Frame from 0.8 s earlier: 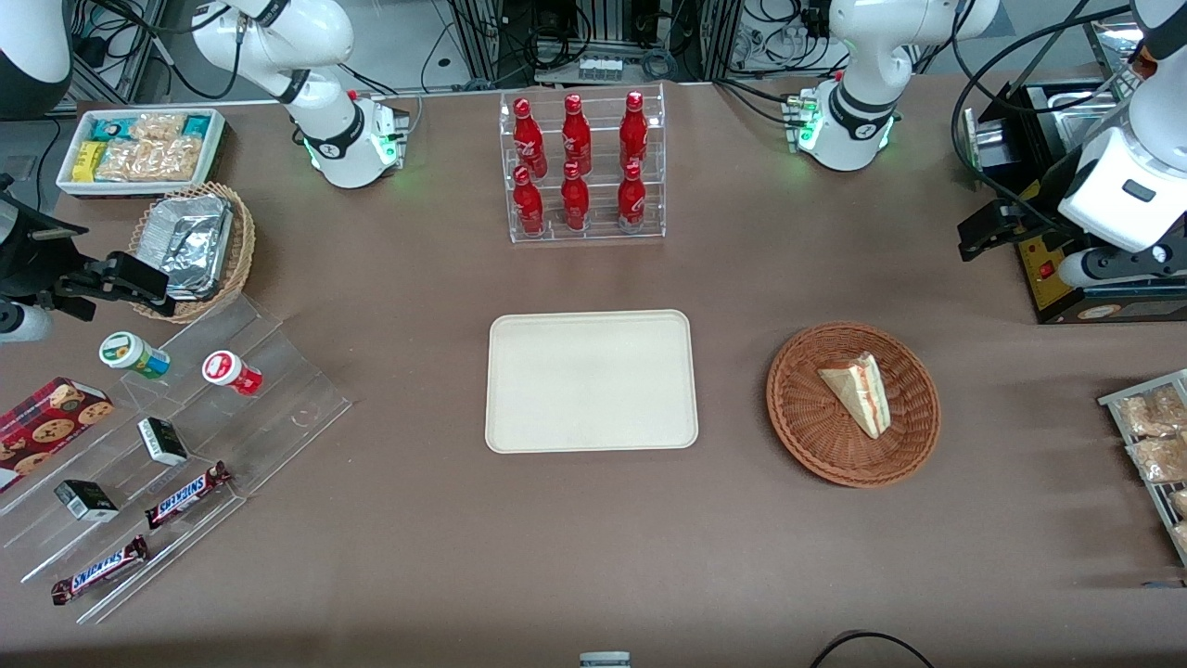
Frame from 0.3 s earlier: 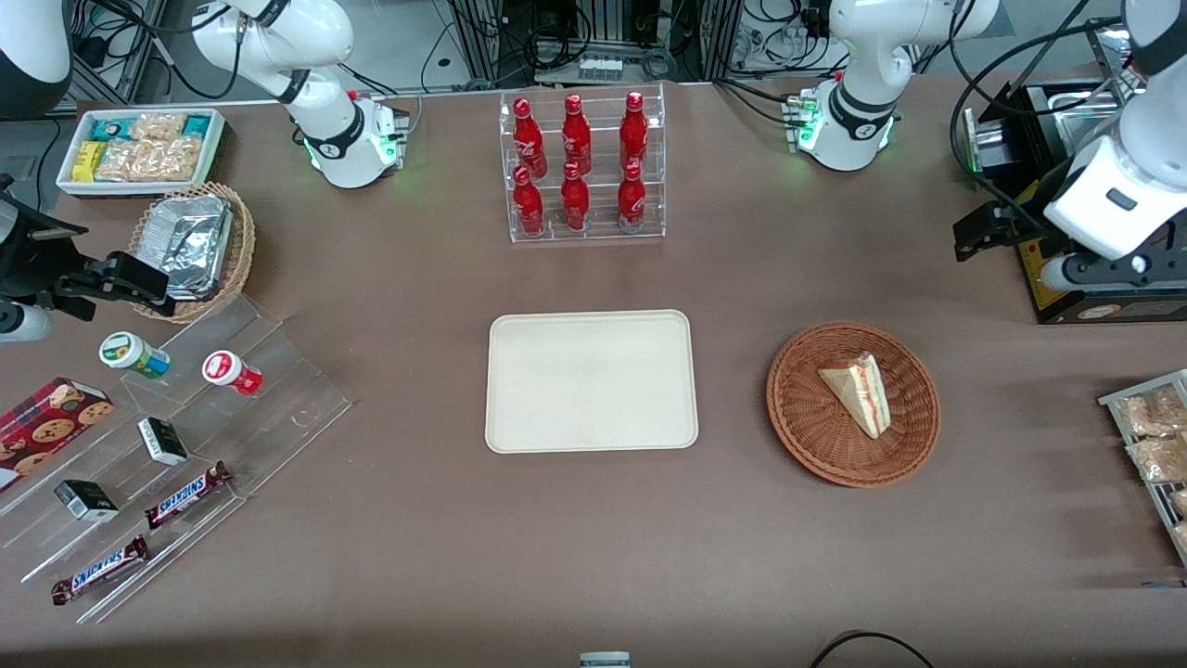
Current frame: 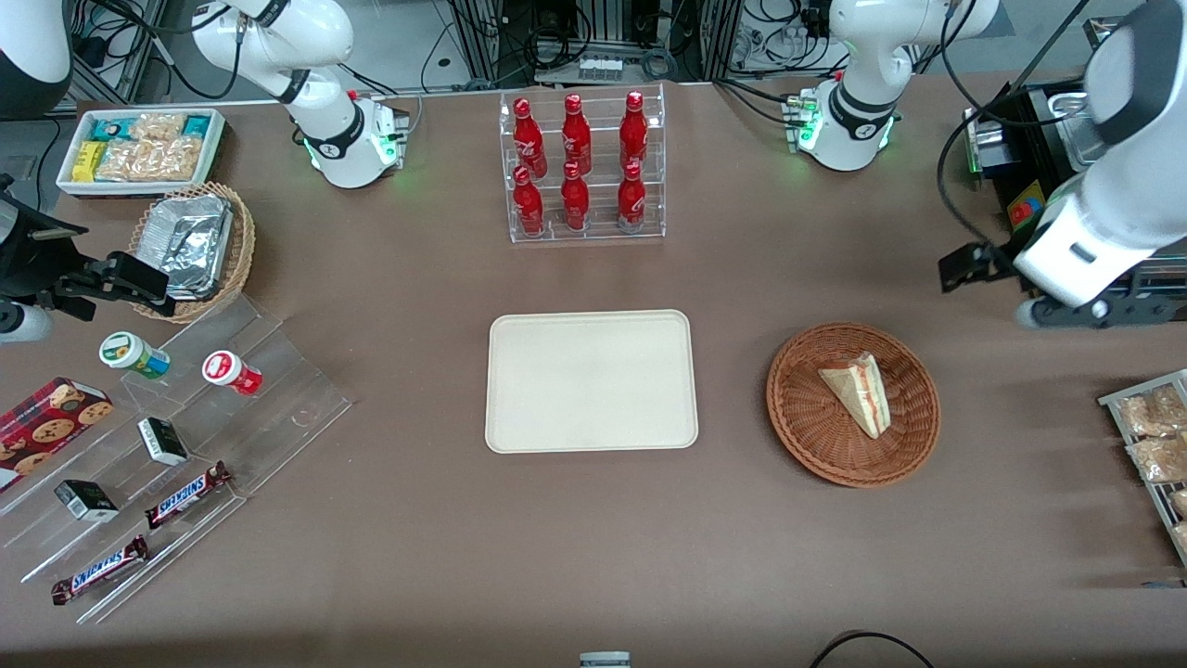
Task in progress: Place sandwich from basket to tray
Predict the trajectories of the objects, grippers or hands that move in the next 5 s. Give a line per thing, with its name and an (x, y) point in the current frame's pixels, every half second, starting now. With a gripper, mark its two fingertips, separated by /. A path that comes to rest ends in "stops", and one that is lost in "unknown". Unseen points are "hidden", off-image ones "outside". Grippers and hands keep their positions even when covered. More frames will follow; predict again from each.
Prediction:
triangular sandwich: (857, 393) (857, 393) (857, 393) (857, 393) (857, 393) (857, 393) (863, 393) (862, 396) (822, 399) (729, 395) (669, 393)
gripper: (948, 284)/(1020, 282) (921, 331)/(984, 323) (897, 366)/(953, 351) (875, 383)/(922, 359) (851, 385)/(896, 362) (840, 389)/(882, 368) (846, 381)/(862, 372) (868, 376)/(879, 372) (816, 372)/(827, 371) (720, 364)/(732, 364) (654, 369)/(664, 369)

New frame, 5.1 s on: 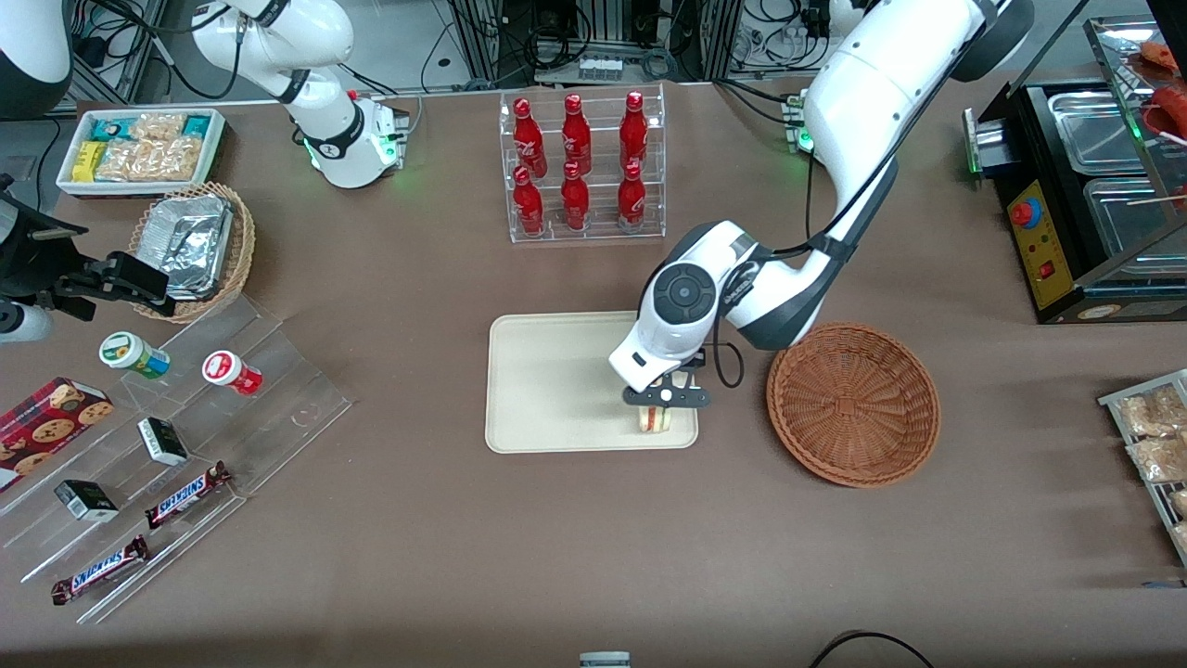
triangular sandwich: (655, 393) (640, 388) stops
gripper: (652, 370)/(663, 370) (642, 367)/(652, 368) (641, 369)/(652, 370) (621, 366)/(650, 368) (612, 368)/(661, 370) (617, 381)/(669, 381) (654, 389)/(711, 382) (744, 397)/(806, 389) (849, 387)/(917, 377) (914, 340)/(988, 332) (953, 286)/(1028, 279)

